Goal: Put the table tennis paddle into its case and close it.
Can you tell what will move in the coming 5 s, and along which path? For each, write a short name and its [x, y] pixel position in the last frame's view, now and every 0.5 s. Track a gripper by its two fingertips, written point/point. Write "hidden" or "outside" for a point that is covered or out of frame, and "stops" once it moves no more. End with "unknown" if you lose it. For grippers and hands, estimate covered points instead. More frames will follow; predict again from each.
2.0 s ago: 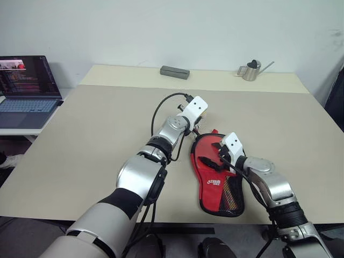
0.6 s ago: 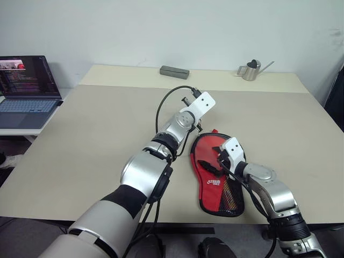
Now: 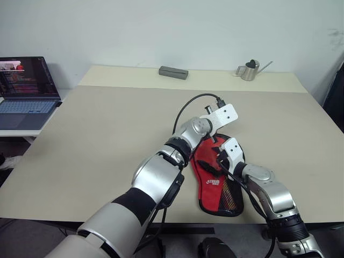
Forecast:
left gripper: [214, 120]/[219, 124] [211, 111]/[222, 125] [193, 100]/[205, 114] [181, 98]/[191, 113] [193, 113]/[203, 131] [206, 129]/[216, 148] [217, 139]/[226, 160] [220, 145]/[229, 165] stops
right gripper: [211, 148]/[197, 160] [210, 148]/[196, 160] [212, 149]/[198, 163] [222, 152]/[210, 165] [240, 150]/[228, 163] [258, 148]/[245, 161] [264, 144]/[251, 156] [259, 126]/[245, 136] [236, 108]/[226, 113] [214, 114]/[210, 117] [213, 120]/[208, 124]

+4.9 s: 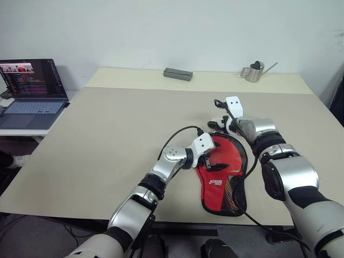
white plush zipper charm: [216, 124] [215, 123] [217, 120] [239, 121] [252, 134] [262, 157] [268, 174] [274, 186] [275, 195] [274, 204] [277, 221]
red and black paddle case: [221, 174] [221, 174] [221, 174] [221, 174] [221, 174] [222, 174] [224, 176] [229, 179] [232, 182] [234, 185] [235, 186]
left gripper: [220, 145]/[229, 165] [220, 145]/[229, 165] [220, 145]/[229, 165] [220, 145]/[228, 166] [220, 145]/[229, 166] [221, 145]/[229, 166] [223, 147]/[232, 167] [229, 149]/[237, 171] [232, 152]/[240, 174] [236, 154]/[242, 177] [237, 156]/[243, 179]
right gripper: [212, 119]/[207, 124] [213, 121]/[210, 125] [216, 118]/[212, 122] [236, 119]/[234, 122] [252, 132]/[250, 136] [263, 154]/[260, 157] [269, 171]/[266, 175] [276, 182]/[272, 188] [277, 192]/[274, 199] [277, 201]/[275, 210] [278, 218]/[277, 228]

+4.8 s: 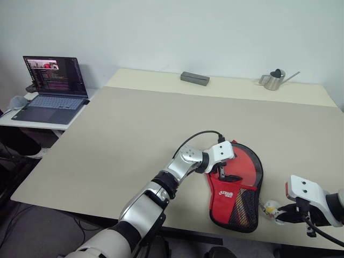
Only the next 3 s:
white plush zipper charm: [275, 212] [280, 235] [274, 240] [244, 250] [247, 247] [247, 248] [243, 243]
red and black paddle case: [235, 186] [234, 187] [234, 188] [232, 187] [230, 183] [228, 181] [228, 180]
left gripper: [237, 156]/[243, 178] [236, 157]/[242, 180] [237, 157]/[242, 180] [234, 157]/[241, 179] [221, 155]/[228, 176] [205, 143]/[213, 164] [171, 127]/[182, 144]
right gripper: [277, 209]/[276, 218] [280, 232]/[279, 242] [275, 237]/[274, 248] [262, 246]/[263, 257] [262, 211]/[263, 225] [261, 179]/[260, 194] [259, 148]/[256, 159]

